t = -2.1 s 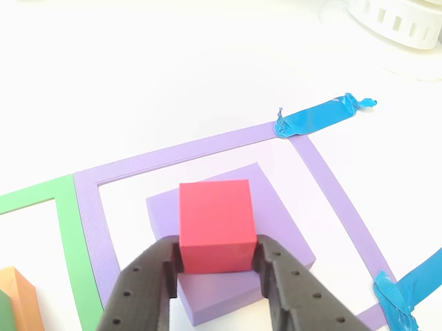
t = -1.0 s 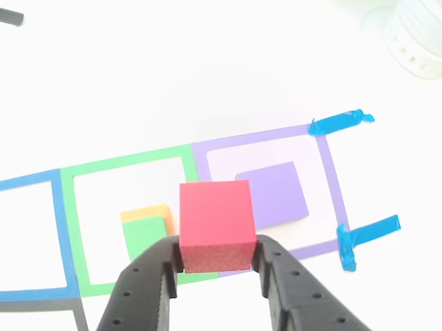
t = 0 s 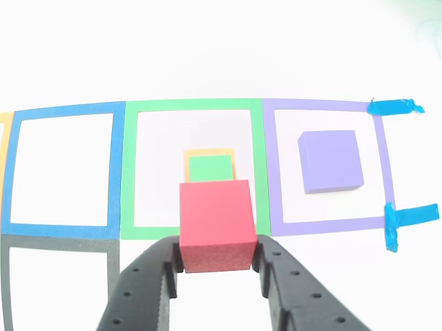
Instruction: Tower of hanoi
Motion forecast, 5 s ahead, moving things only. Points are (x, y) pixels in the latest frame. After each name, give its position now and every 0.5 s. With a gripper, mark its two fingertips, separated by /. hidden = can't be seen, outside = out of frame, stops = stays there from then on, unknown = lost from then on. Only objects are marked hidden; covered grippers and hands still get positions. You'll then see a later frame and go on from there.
small red cube: (217, 227) (217, 227) (217, 227) (217, 227) (217, 227) (217, 227) (214, 232) (206, 249) (186, 238) (160, 207) (110, 220)
large purple block: (331, 162) (353, 180) (375, 198) (397, 216) (396, 215) (395, 214) (391, 217) (382, 227) (340, 211) (276, 178) (211, 179)
black two-finger gripper: (174, 239)/(260, 238) (174, 239)/(260, 238) (174, 239)/(260, 238) (174, 239)/(260, 238) (174, 239)/(260, 238) (174, 239)/(260, 238) (168, 239)/(259, 238) (140, 239)/(257, 238) (158, 240)/(256, 238) (207, 241)/(256, 238) (211, 240)/(256, 238)

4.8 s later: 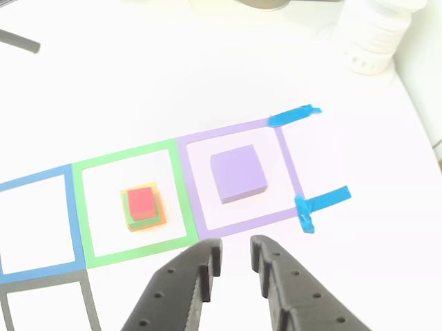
small red cube: (142, 203) (64, 246) (13, 304) hidden hidden hidden hidden hidden hidden hidden hidden
large purple block: (238, 174) (169, 186) (129, 223) (130, 270) (131, 283) (125, 274) (129, 258) (144, 261) (158, 265) (161, 268) (174, 264)
black two-finger gripper: (217, 241)/(256, 238) (203, 240)/(256, 238) (135, 241)/(256, 238) (69, 246)/(256, 238) (41, 252)/(256, 238) (26, 255)/(256, 238) (26, 255)/(256, 238) (26, 255)/(256, 238) (26, 255)/(256, 238) (35, 253)/(256, 238) (78, 245)/(256, 238)

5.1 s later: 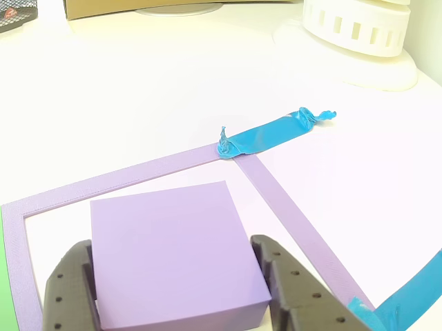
small red cube: hidden hidden hidden hidden hidden (267, 194) (354, 212) (434, 319) hidden hidden hidden

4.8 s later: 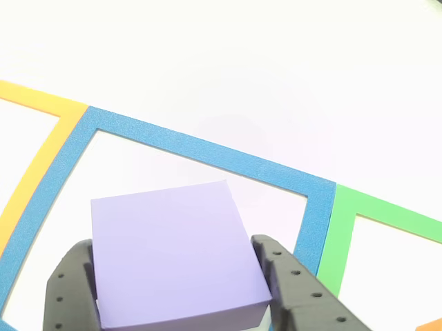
small red cube: hidden hidden hidden hidden (308, 239) (251, 201) (220, 233) (200, 290) (179, 297) (174, 289) (172, 278)
large purple block: (177, 263) (176, 249) (177, 288) (178, 327) (144, 229) (102, 193) (58, 234) (17, 288) (1, 303) (0, 300) (0, 292)
black two-finger gripper: (88, 243)/(256, 238) (88, 243)/(257, 238) (98, 242)/(257, 238) (108, 241)/(256, 238) (203, 240)/(256, 238) (193, 239)/(256, 238) (135, 240)/(256, 238) (102, 241)/(256, 238) (100, 241)/(256, 238) (98, 241)/(256, 238) (97, 241)/(256, 238)

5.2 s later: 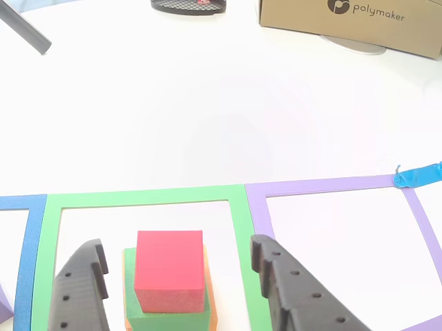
small red cube: (170, 272) (192, 261) (206, 256) (218, 252) stops
large purple block: (0, 288) (0, 279) (0, 274) (0, 271) (16, 265) (94, 208) (153, 181) (196, 191) (216, 225) (208, 262) (207, 273)
black two-finger gripper: (97, 241)/(256, 238) (99, 241)/(256, 238) (140, 240)/(258, 238) (175, 239)/(259, 238) stops

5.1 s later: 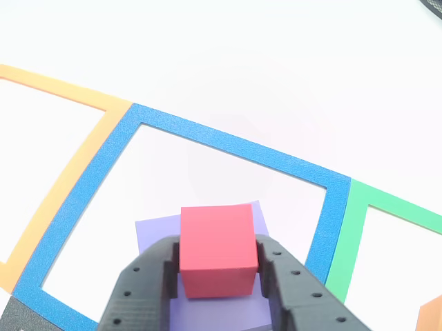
small red cube: (218, 252) (218, 256) (215, 265) (220, 330) (173, 289) (121, 220) (84, 216) hidden hidden hidden hidden
large purple block: (207, 274) (191, 276) (193, 286) (202, 330) (167, 301) (120, 231) (77, 236) (33, 272) (0, 309) (0, 314) (0, 294)
black two-finger gripper: (175, 239)/(259, 238) (175, 239)/(258, 238) (163, 239)/(256, 238) (140, 239)/(256, 238) (199, 239)/(256, 238) (215, 241)/(256, 238) (193, 240)/(256, 238) (131, 242)/(256, 238) (82, 244)/(256, 238) (77, 244)/(256, 238) (77, 244)/(256, 238)

